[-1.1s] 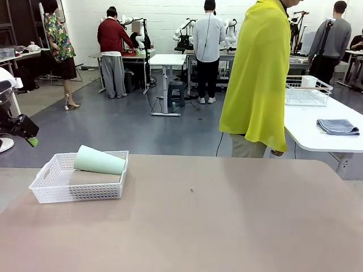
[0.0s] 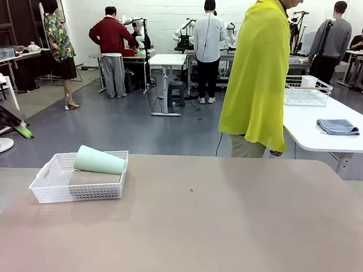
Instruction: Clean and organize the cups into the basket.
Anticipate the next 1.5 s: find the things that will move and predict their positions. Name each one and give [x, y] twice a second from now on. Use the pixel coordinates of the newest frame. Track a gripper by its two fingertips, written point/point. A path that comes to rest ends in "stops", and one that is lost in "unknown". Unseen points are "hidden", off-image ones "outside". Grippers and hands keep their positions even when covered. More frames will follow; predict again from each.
robot's left gripper: [28, 139]/outside outside outside outside

